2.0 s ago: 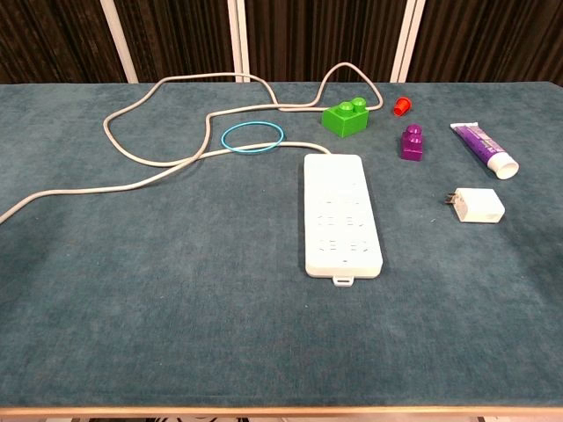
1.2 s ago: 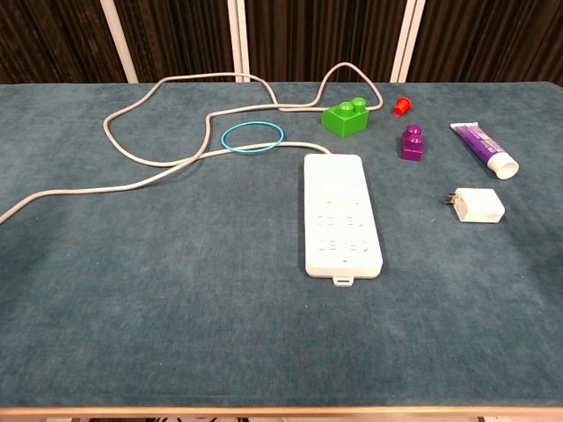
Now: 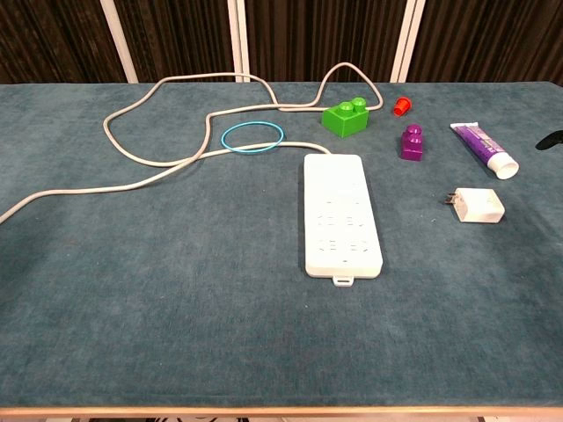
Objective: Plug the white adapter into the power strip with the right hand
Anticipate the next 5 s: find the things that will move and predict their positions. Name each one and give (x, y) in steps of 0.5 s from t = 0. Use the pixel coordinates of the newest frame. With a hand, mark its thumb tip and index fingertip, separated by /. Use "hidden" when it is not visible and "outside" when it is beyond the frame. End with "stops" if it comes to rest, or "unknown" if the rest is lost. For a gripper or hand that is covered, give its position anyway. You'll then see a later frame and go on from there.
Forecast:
white adapter: (478, 205) (478, 205) (478, 205) (478, 205) (478, 205) (479, 206) (484, 209) (489, 213) stops
right robot hand: (561, 230)/(537, 147) (554, 250)/(510, 166) (543, 267)/(496, 185) (530, 273)/(484, 194) (530, 280)/(481, 203) (535, 289)/(482, 209) (547, 304)/(493, 229) (558, 308)/(504, 237) (561, 292)/(523, 221) (561, 270)/(534, 198) (561, 263)/(525, 194)

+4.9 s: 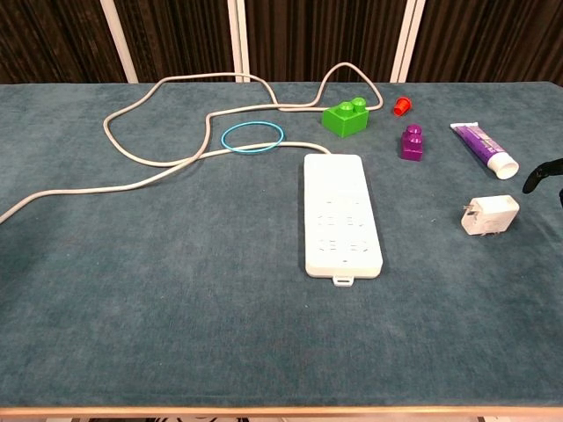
white adapter: (490, 215) (490, 215) (488, 214) (483, 213) (470, 212) (463, 213) stops
right robot hand: (561, 262)/(526, 192) (561, 268)/(522, 202) (558, 267)/(515, 204) (552, 266)/(507, 204) (545, 264)/(499, 204) (542, 252)/(497, 193) (538, 229)/(495, 164) (500, 218)/(464, 155) (475, 219)/(455, 176) (468, 224)/(453, 192) (469, 221)/(456, 195)

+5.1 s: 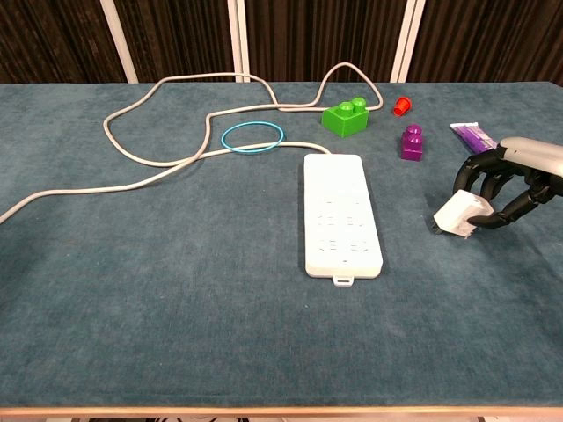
white adapter: (463, 213) (463, 213) (460, 212) (452, 194) (435, 158) (397, 149) (363, 157) (363, 164) (365, 170) (363, 174) (364, 175)
right robot hand: (469, 221)/(457, 196) (466, 221)/(459, 195) (463, 219)/(457, 194) (454, 201)/(447, 176) (437, 164)/(428, 141) (398, 154)/(391, 132) (363, 163)/(359, 139) (361, 170)/(358, 146) (363, 176)/(360, 152) (362, 180)/(358, 156) (363, 181)/(359, 158)

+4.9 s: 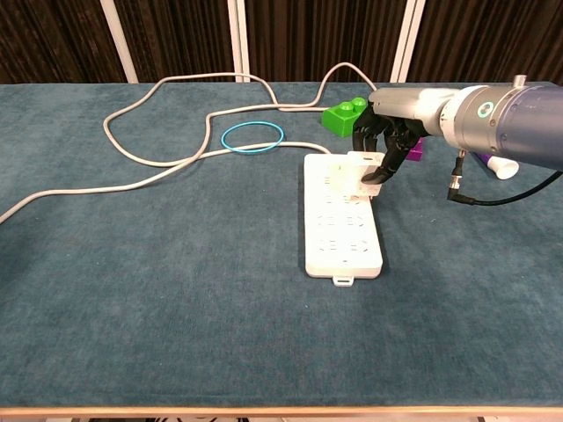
white adapter: (363, 174) (365, 179) (363, 181) (361, 183) (359, 183) (359, 184) (361, 186) stops
right robot hand: (362, 180)/(359, 156) (364, 186)/(360, 162) (361, 188)/(358, 164) (359, 191)/(355, 165) (355, 192)/(351, 165) (355, 193)/(350, 165) (357, 195)/(352, 167) (363, 203)/(350, 170) (372, 208)/(347, 156) (395, 200)/(361, 134) (417, 204)/(377, 142)

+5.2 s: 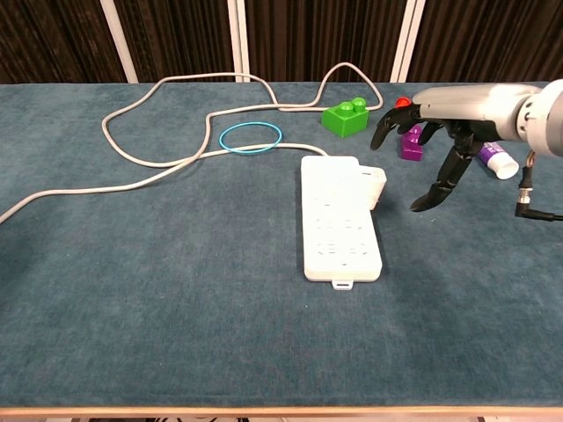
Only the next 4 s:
right robot hand: (412, 208)/(373, 148) (406, 221)/(369, 165) (399, 222)/(364, 169) (399, 227)/(366, 173) (391, 230)/(359, 174) (385, 229)/(354, 173) (387, 231)/(356, 174) (388, 231)/(358, 174) (397, 186)/(371, 111)

